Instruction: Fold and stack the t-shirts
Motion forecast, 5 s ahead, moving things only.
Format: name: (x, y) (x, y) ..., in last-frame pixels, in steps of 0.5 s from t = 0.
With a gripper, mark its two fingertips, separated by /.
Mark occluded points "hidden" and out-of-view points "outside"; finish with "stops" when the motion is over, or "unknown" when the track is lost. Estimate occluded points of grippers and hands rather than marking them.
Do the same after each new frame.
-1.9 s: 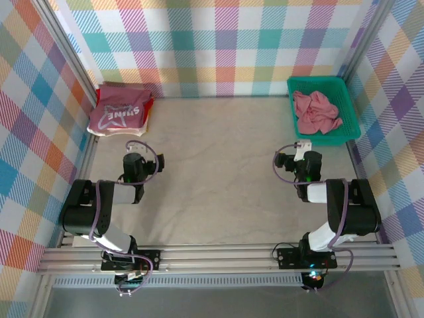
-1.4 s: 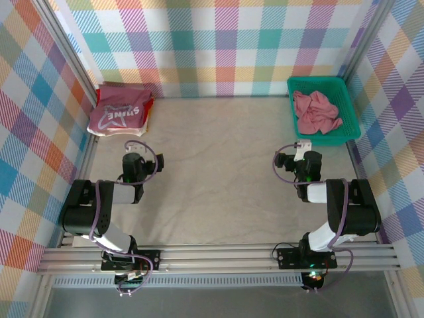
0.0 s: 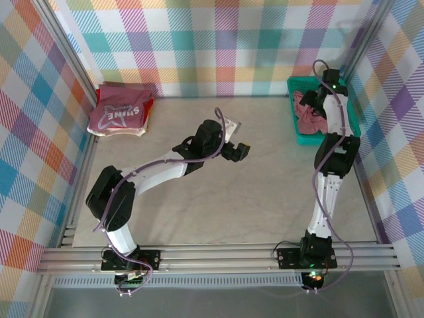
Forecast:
pink t-shirt: (316, 113) (316, 113) (317, 101) (281, 119) (262, 135) (262, 141) (260, 141) (256, 145) (254, 150) (255, 153) (256, 156)
robot's left gripper: (228, 133)/(246, 145) (219, 140)/(238, 152) (205, 130)/(227, 142) (192, 124)/(208, 133) (197, 143)/(212, 150) (223, 137)/(237, 143) (241, 150)/(253, 157) (237, 155)/(246, 160) (219, 159)/(231, 164) (219, 165)/(219, 166) (207, 145)/(220, 150)
robot's right gripper: (305, 104)/(321, 113) (305, 112)/(305, 112) (304, 59)/(304, 59) (239, 67)/(239, 67) (223, 124)/(223, 124) (272, 118)/(286, 123) (286, 136)/(295, 141) (288, 132)/(288, 132) (268, 127)/(268, 127) (282, 149)/(282, 149) (283, 136)/(283, 136)

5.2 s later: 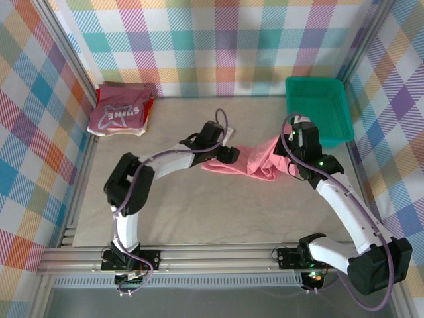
pink t-shirt: (257, 158) (257, 158) (237, 152) (235, 153) (232, 158) (229, 163) (229, 163) (229, 163) (228, 162) (224, 160) (209, 160)
robot's left gripper: (223, 147)/(236, 154) (226, 164)/(226, 164) (193, 135)/(193, 135) (166, 131)/(166, 131) (166, 132)/(166, 132) (163, 151)/(174, 152) (151, 173)/(162, 171) (160, 181)/(169, 179) (162, 183)/(164, 183) (158, 169)/(158, 169) (132, 149)/(132, 149)
robot's right gripper: (282, 138)/(282, 138) (284, 139)/(284, 139) (281, 134)/(281, 134) (294, 125)/(294, 125) (270, 78)/(270, 78) (229, 89)/(243, 89) (253, 156)/(269, 154) (270, 200)/(287, 205) (265, 212)/(275, 216) (272, 201)/(272, 201) (285, 165)/(285, 165)

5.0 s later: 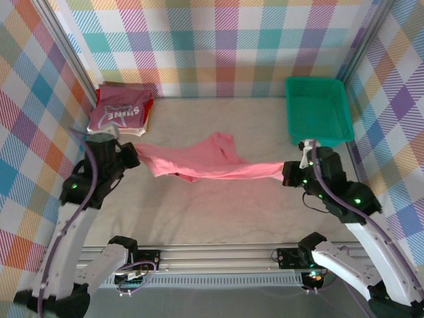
pink t-shirt: (209, 160) (182, 170) (212, 182) (211, 180) stops
robot's left gripper: (131, 148)/(131, 148) (98, 95)/(98, 95) (161, 104)/(173, 104) (159, 124)/(171, 122) (180, 137)/(190, 135) (182, 139)/(191, 137) (186, 137)/(186, 137) (192, 119)/(192, 119) (205, 99)/(213, 100) (178, 115)/(182, 115) (178, 124)/(180, 123)
robot's right gripper: (285, 165)/(285, 165) (299, 135)/(299, 135) (273, 118)/(283, 120) (264, 133)/(270, 134) (256, 159)/(263, 160) (256, 158)/(263, 158) (255, 157)/(263, 158) (255, 157)/(263, 157) (254, 157)/(262, 158) (257, 155)/(259, 155) (256, 152)/(256, 152)

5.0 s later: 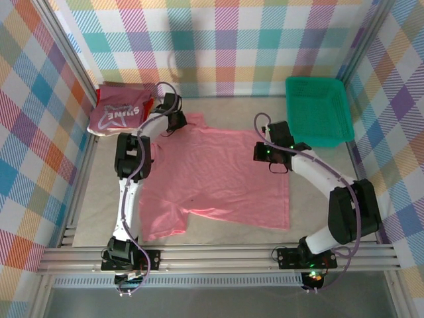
pink t-shirt: (211, 178) (211, 176) (211, 176) (211, 176) (210, 167) (211, 160) stops
green plastic basket: (319, 111) (319, 111) (319, 111) (319, 111) (319, 111) (319, 111) (324, 112) (331, 115) stops
robot's left gripper: (178, 124)/(180, 123) (185, 111)/(187, 110) (167, 107)/(170, 106) (167, 151)/(167, 151) (166, 144)/(166, 144) (172, 141)/(172, 141) (170, 141)/(170, 141) (165, 143)/(165, 143) (146, 192)/(157, 186) (147, 224)/(157, 217) (155, 221)/(155, 221)
robot's right gripper: (256, 152)/(256, 152) (258, 152)/(258, 152) (258, 153)/(258, 153) (253, 151)/(253, 151) (246, 140)/(246, 140) (249, 127)/(249, 127) (275, 128)/(275, 128) (275, 126)/(275, 127) (258, 175)/(267, 176) (266, 188)/(276, 189) (266, 184)/(276, 186)

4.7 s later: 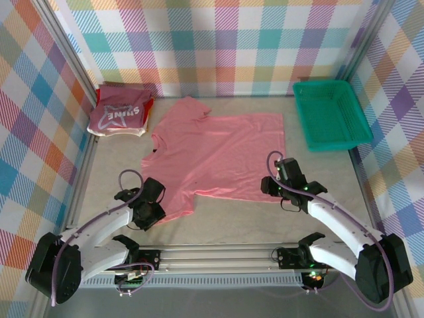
pink t-shirt: (212, 159) (212, 159) (212, 159) (212, 159) (213, 158) (214, 157) (216, 155) (216, 152) (216, 148) stops
robot's left gripper: (151, 224)/(159, 218) (155, 220)/(155, 220) (156, 215)/(156, 215) (156, 214)/(156, 214) (154, 211)/(154, 211) (147, 201)/(147, 201) (152, 190)/(153, 190) (157, 164)/(157, 164) (157, 155)/(157, 155) (161, 151)/(162, 151) (165, 139)/(165, 139)
robot's right gripper: (264, 184)/(274, 185) (278, 187)/(288, 190) (283, 194)/(292, 201) (285, 199)/(292, 205) (286, 199)/(286, 199) (290, 202)/(290, 202) (289, 191)/(289, 191) (288, 176)/(288, 176) (291, 171)/(291, 171) (290, 171)/(291, 172) (289, 166)/(290, 167)

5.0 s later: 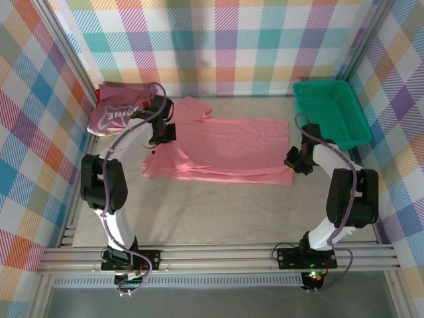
pink t-shirt: (216, 146) (216, 146) (216, 146) (216, 146) (216, 146) (217, 145) (217, 144) (217, 144) (217, 144) (217, 152) (216, 158)
robot's left gripper: (165, 139)/(166, 139) (156, 133)/(166, 131) (164, 159)/(173, 156) (171, 164)/(180, 161) (179, 166)/(180, 165) (184, 148)/(184, 148) (183, 139)/(194, 138) (156, 164)/(157, 164) (152, 168)/(153, 168) (151, 181)/(151, 180) (147, 178)/(149, 177)
robot's right gripper: (288, 165)/(290, 167) (288, 148)/(292, 151) (270, 175)/(272, 176) (264, 168)/(267, 169) (263, 167)/(266, 168) (263, 167)/(266, 169) (264, 166)/(267, 168) (270, 171)/(270, 171) (277, 178)/(277, 178) (280, 186)/(280, 186) (270, 173)/(270, 173)

